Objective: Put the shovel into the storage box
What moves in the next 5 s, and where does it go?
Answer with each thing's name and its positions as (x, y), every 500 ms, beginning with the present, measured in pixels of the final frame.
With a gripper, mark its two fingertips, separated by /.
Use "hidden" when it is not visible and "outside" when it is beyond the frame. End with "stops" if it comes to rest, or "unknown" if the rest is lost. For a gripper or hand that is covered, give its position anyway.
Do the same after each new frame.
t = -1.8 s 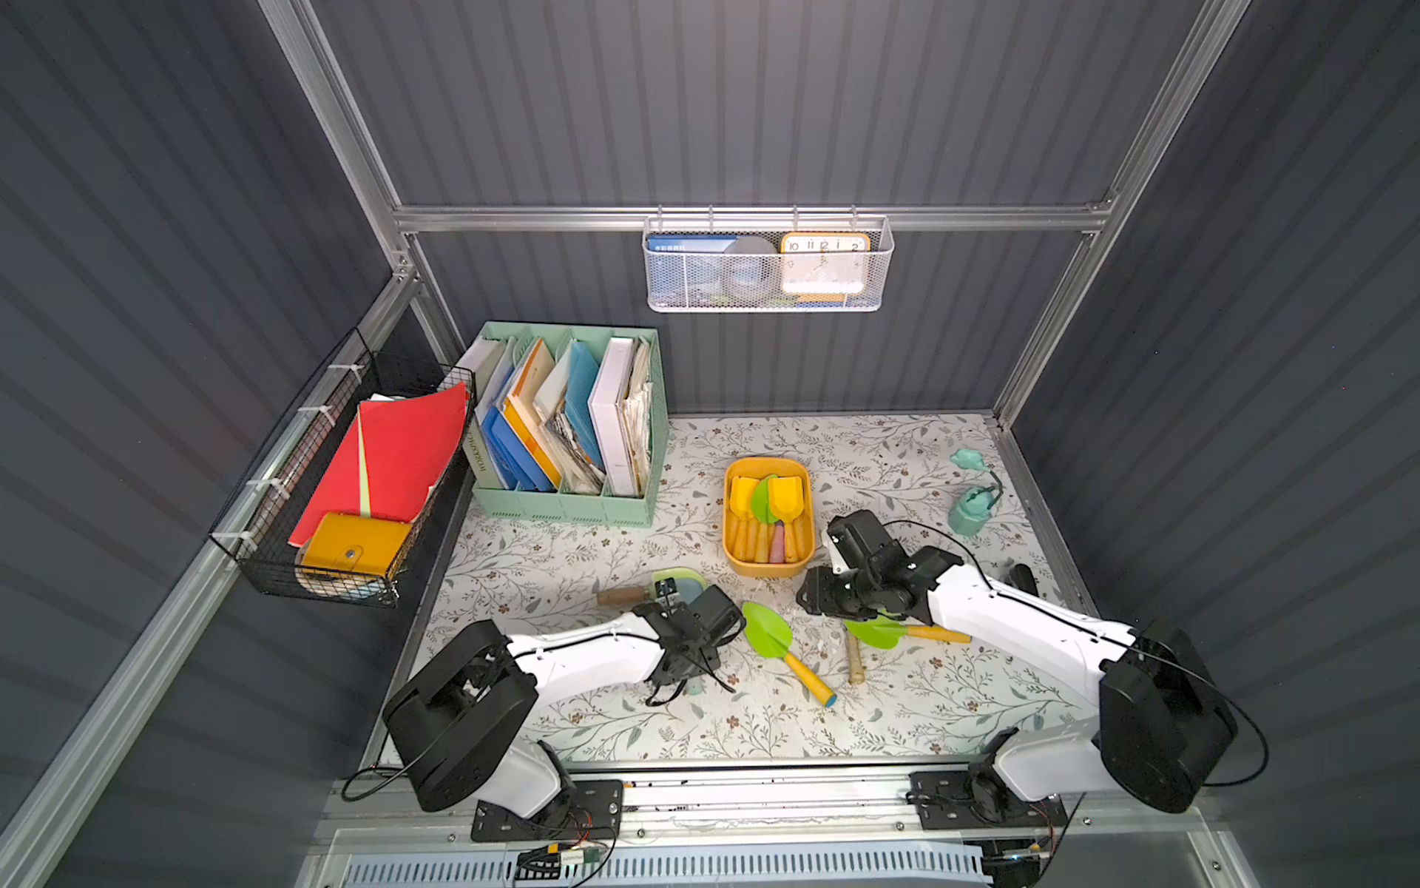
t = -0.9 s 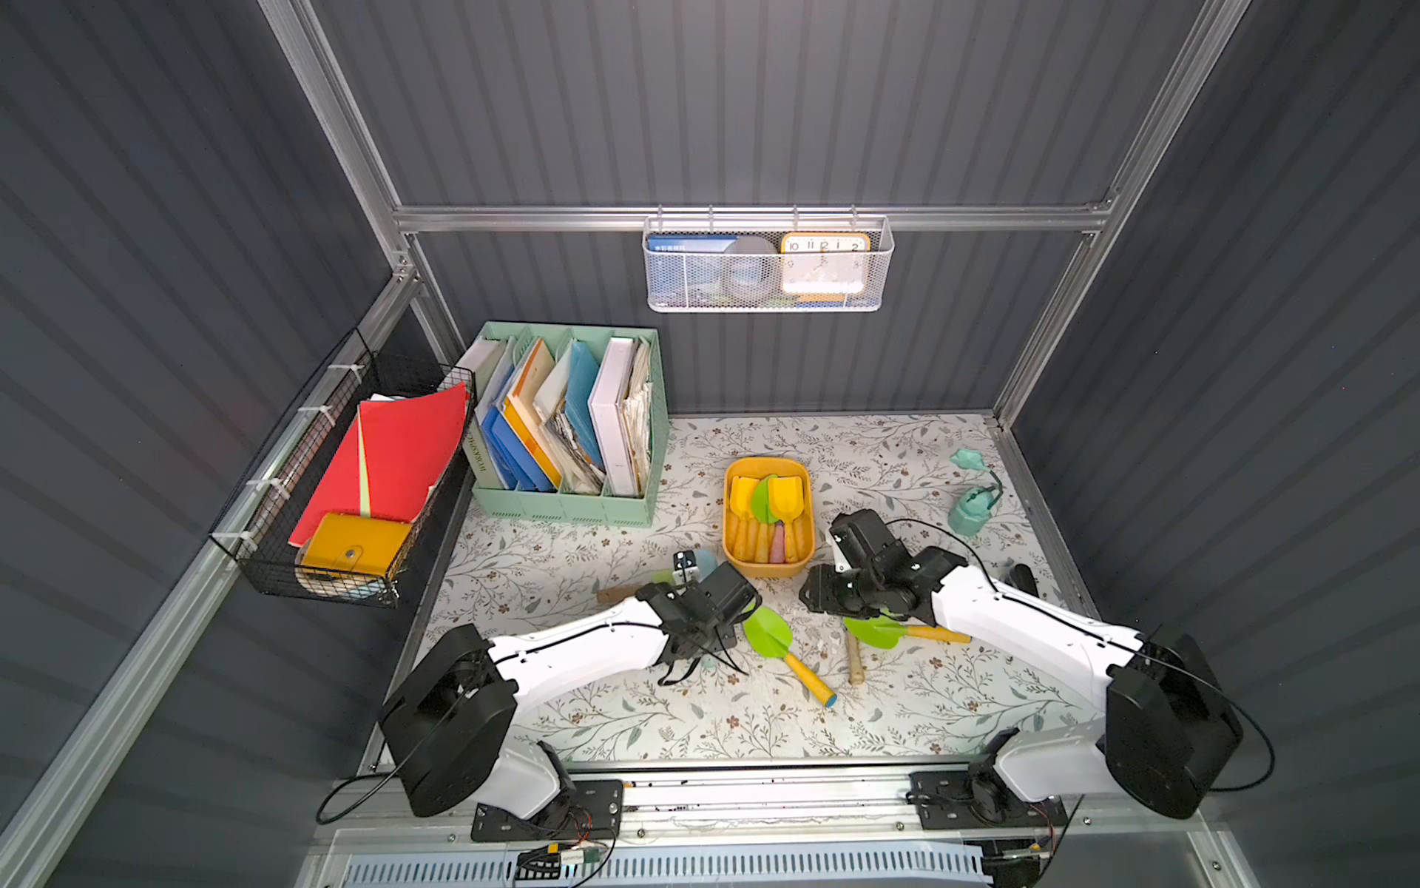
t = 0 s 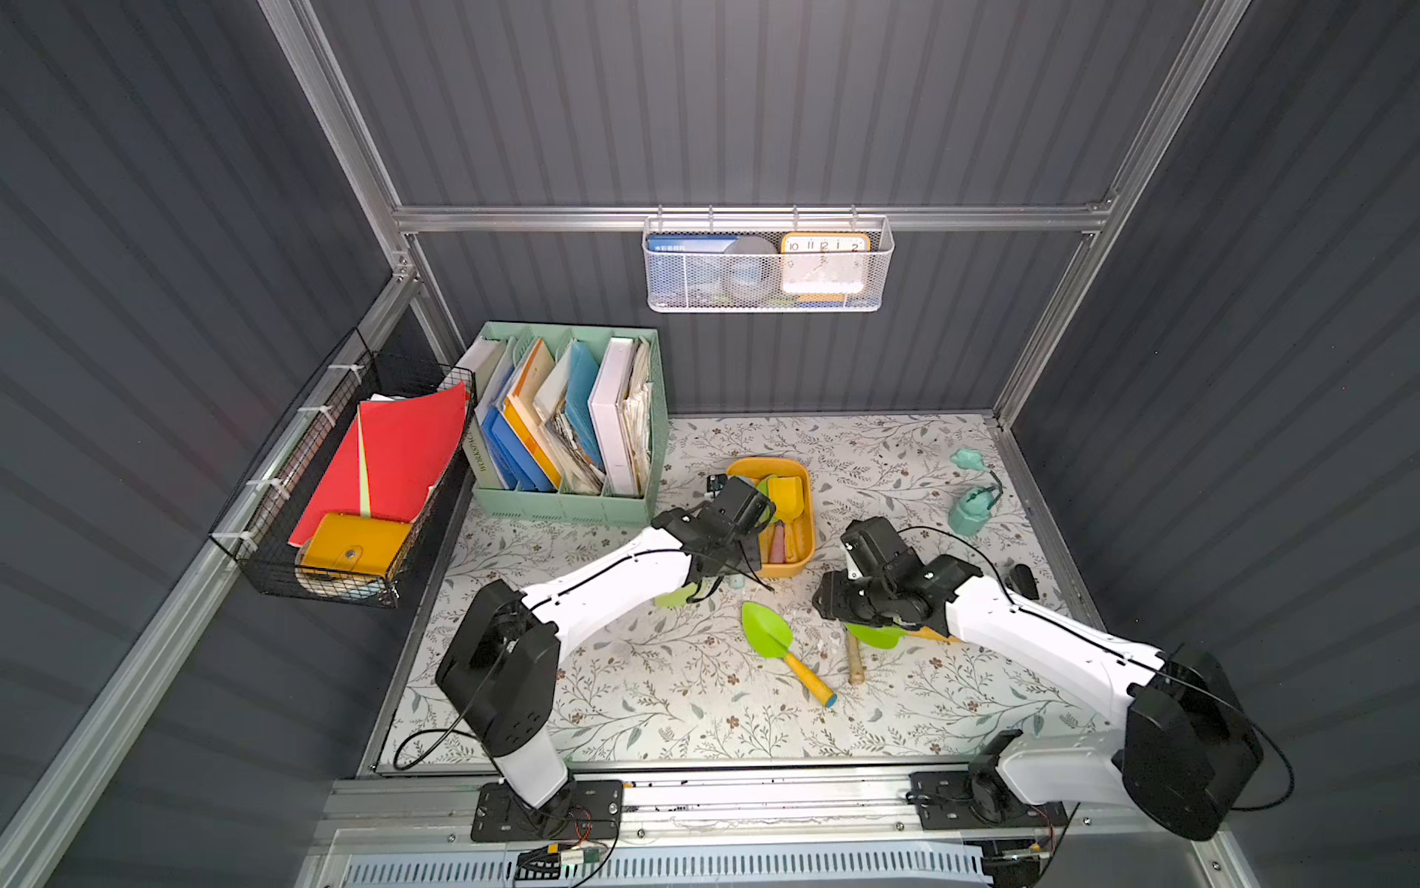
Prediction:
robot's left gripper: (732, 552)/(744, 551) (744, 524)/(755, 523) (745, 527)/(756, 526) (744, 527)/(755, 526) (740, 528)/(758, 525) (733, 518)/(756, 515) (720, 527)/(746, 523) (710, 549)/(740, 545) (686, 576)/(724, 569) (622, 566)/(665, 550) (619, 577)/(659, 562)

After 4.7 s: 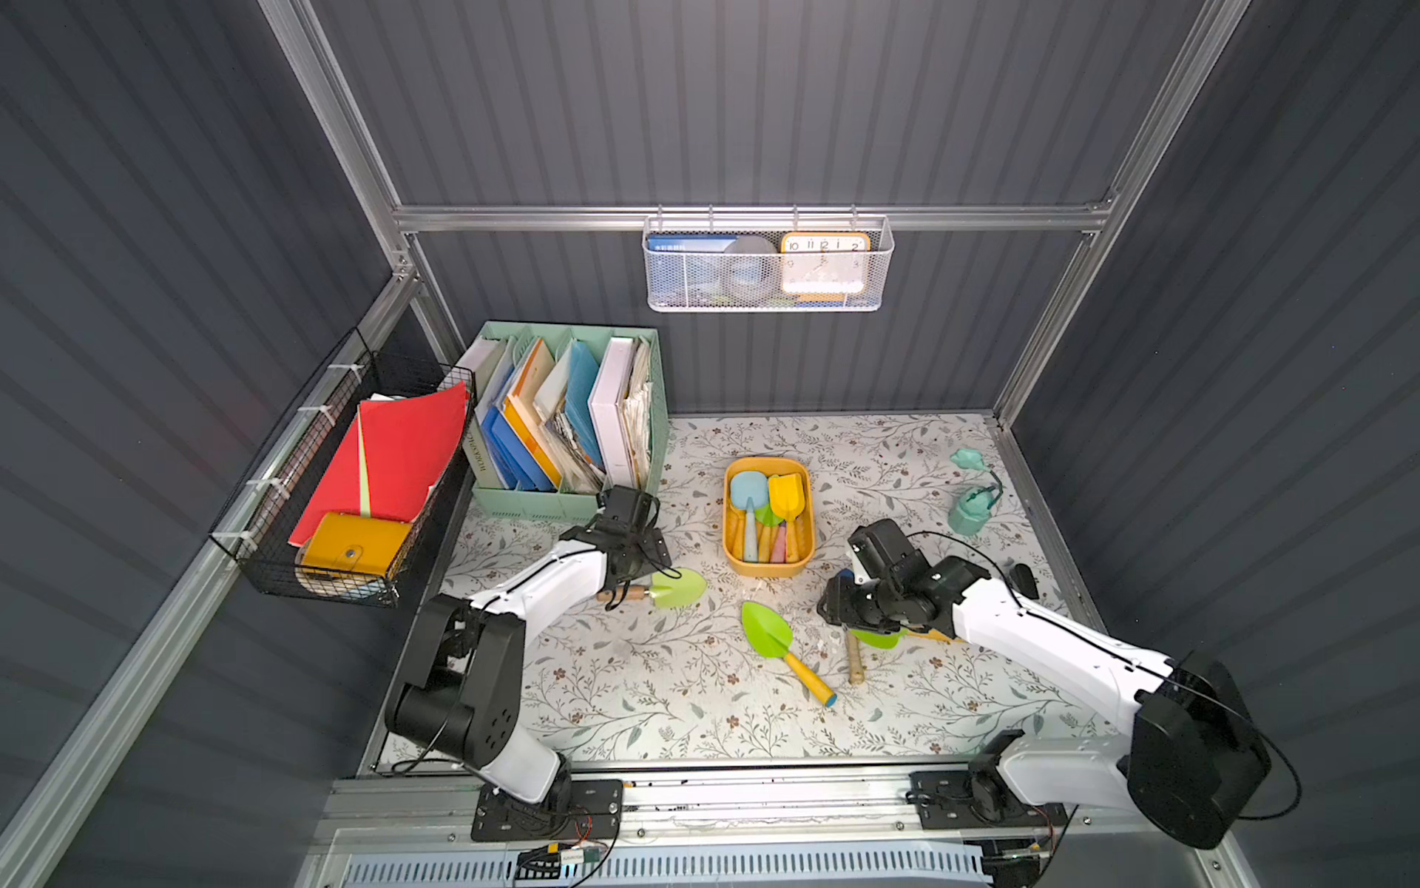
pale green shovel with wooden handle: (657, 591) (656, 594) (654, 597) (659, 597) (672, 594) (686, 566) (714, 528) (752, 512) (774, 512) stops
robot's left gripper: (615, 569)/(658, 554) (620, 587)/(659, 572) (628, 608)/(661, 595) (646, 624)/(669, 618) (665, 623)/(677, 621) (686, 592)/(697, 589) (717, 545)/(728, 542) (755, 530)/(766, 527) (770, 535)/(781, 532) (777, 539)/(787, 537) (773, 535)/(792, 531)

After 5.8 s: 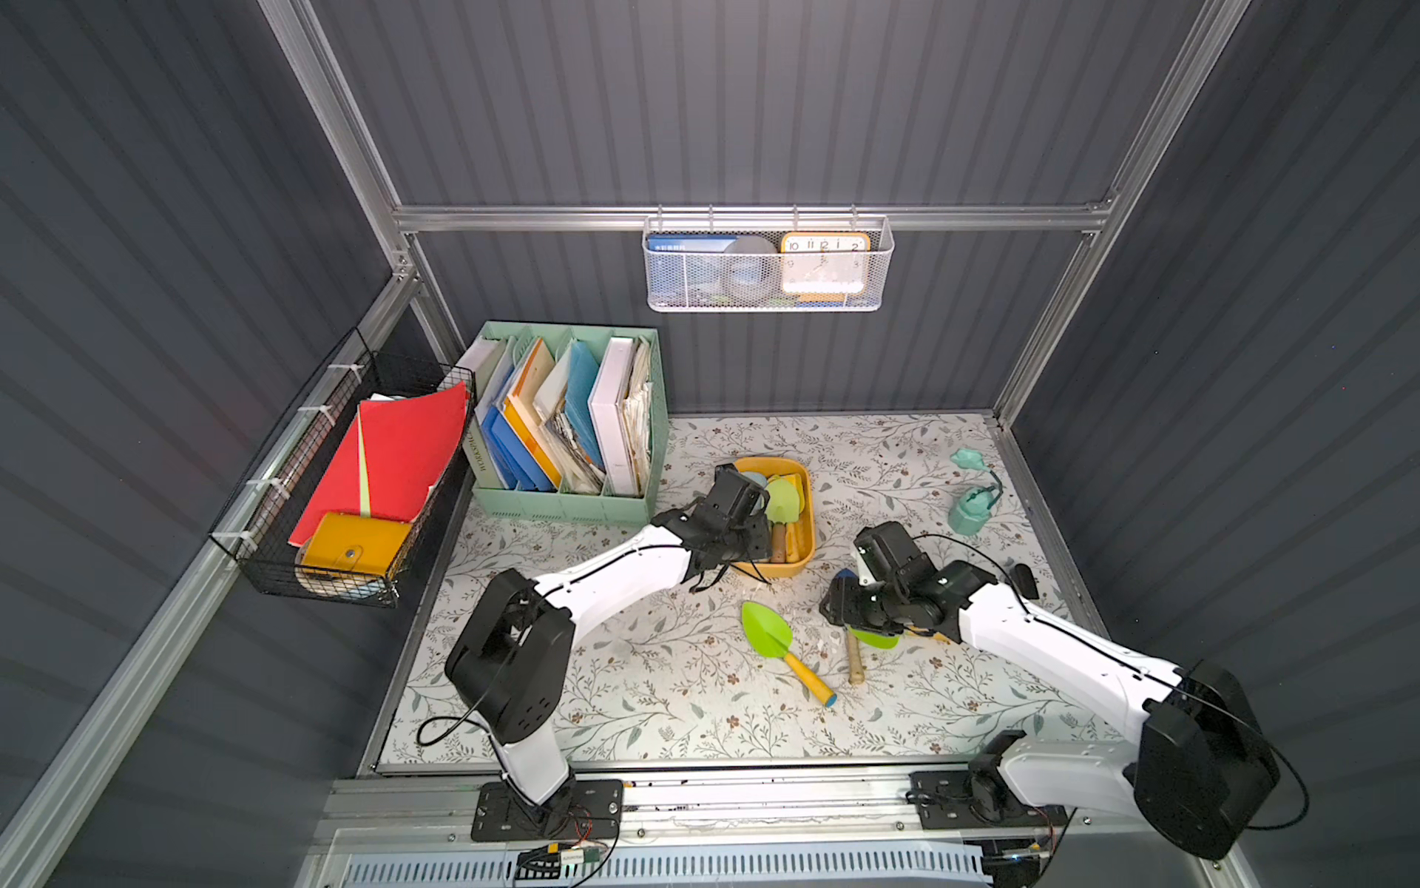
green shovel with yellow handle: (785, 650) (785, 650) (785, 650) (785, 650) (785, 650) (785, 652) (787, 654) (786, 637) (786, 570) (787, 513) (785, 508)
robot's left gripper: (739, 540)/(768, 536) (712, 559)/(744, 553) (691, 584)/(726, 575) (679, 604)/(715, 592) (678, 610)/(713, 598) (679, 611)/(715, 598) (683, 612)/(717, 599) stops
robot's right gripper: (821, 609)/(850, 614) (816, 614)/(845, 617) (802, 637)/(832, 635) (794, 658)/(823, 654) (787, 674)/(812, 667) (786, 678)/(808, 670) (789, 677)/(804, 671) (790, 664)/(801, 660) (787, 594)/(798, 592) (777, 531)/(788, 530) (780, 520)/(791, 521)

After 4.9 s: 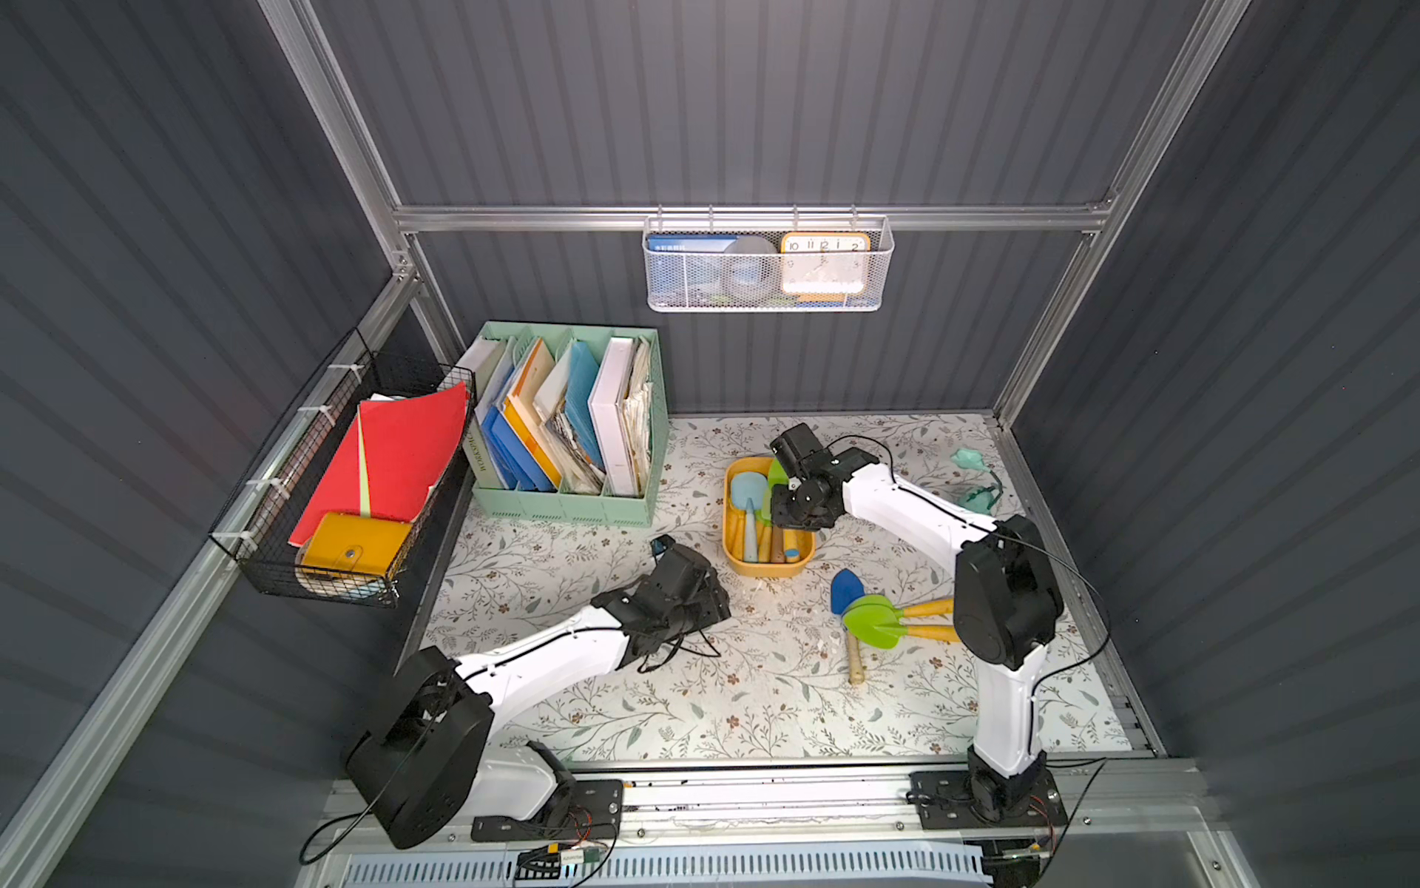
robot's left gripper: (693, 610)/(726, 597) (693, 615)/(727, 602) (695, 616)/(728, 603) (696, 612)/(730, 599) (713, 603)/(747, 592) (741, 607)/(776, 601) (742, 610)/(777, 604) (740, 609)/(774, 604) stops
robot's right gripper: (780, 519)/(791, 519) (783, 526)/(793, 526) (781, 525)/(799, 526) (786, 521)/(809, 522) (804, 550)/(834, 551) (838, 591)/(873, 593) (845, 648)/(875, 650) (834, 659)/(859, 661) (835, 663)/(853, 664) (835, 663)/(847, 664) (826, 667)/(838, 667)

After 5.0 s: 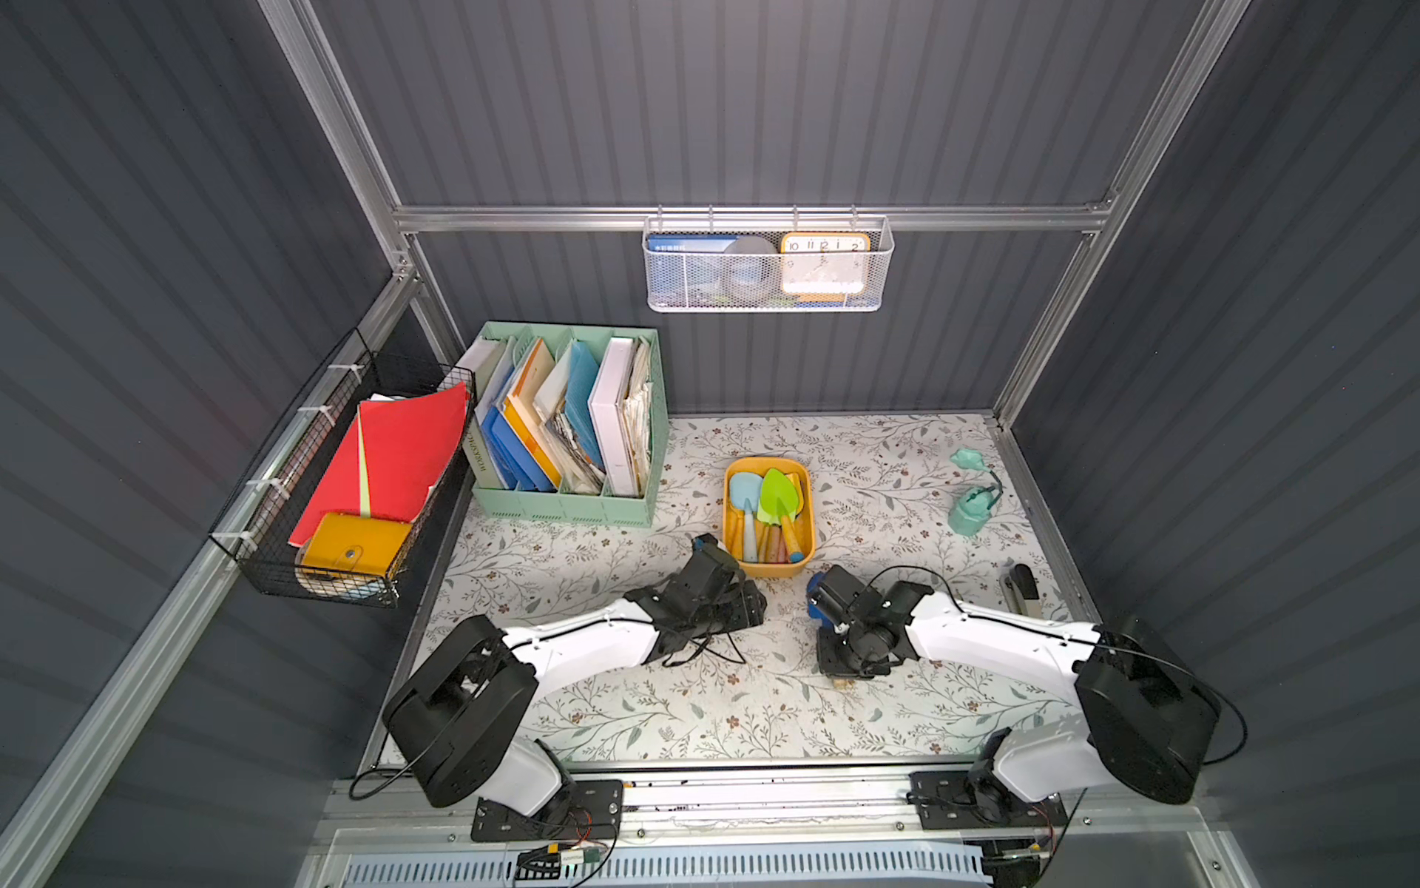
dark blue shovel with wooden handle: (832, 630) (813, 625) (795, 614) (778, 589) (774, 582) (770, 551) (764, 512) (758, 491) stops
robot's left gripper: (730, 610)/(764, 602) (713, 603)/(749, 592) (687, 597)/(723, 582) (684, 601)/(719, 586) (680, 602)/(715, 587) (680, 606)/(716, 591) (684, 600)/(720, 584) (683, 598)/(718, 582) (689, 583)/(724, 568) (698, 540)/(732, 527) (704, 504)/(736, 494)
robot's right gripper: (826, 667)/(838, 667) (810, 669)/(821, 668) (798, 660)/(808, 658) (772, 603)/(783, 601) (771, 611)/(781, 609) (776, 534)/(786, 534) (756, 506)/(766, 508) (747, 504)/(757, 507) (739, 505)/(760, 510) (772, 523)/(794, 528) (820, 577)/(846, 583)

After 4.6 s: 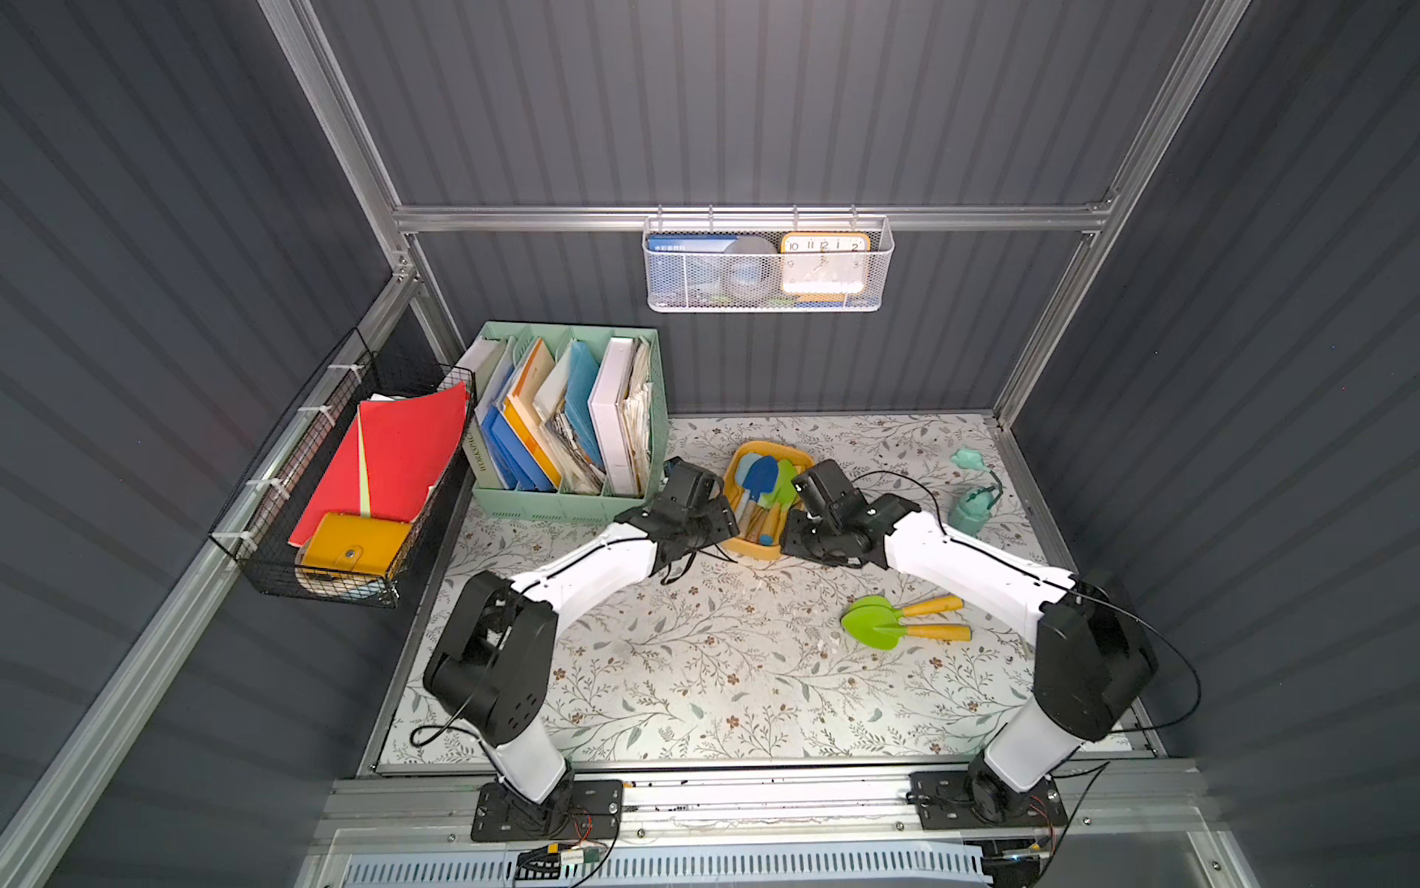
robot's left gripper: (698, 529)/(732, 516) (711, 500)/(740, 492) (732, 523)/(759, 517) (729, 534)/(758, 527) (714, 558)/(743, 549) (716, 560)/(744, 550) (717, 568)/(745, 557) stops
robot's right gripper: (781, 540)/(806, 545) (828, 583)/(855, 588) (850, 586)/(882, 594) (878, 592)/(917, 606) (903, 602)/(946, 623) (902, 599)/(942, 620) (897, 610)/(935, 630) (890, 635)/(924, 656) (885, 665)/(910, 674) (889, 675)/(904, 679) (888, 654)/(901, 657)

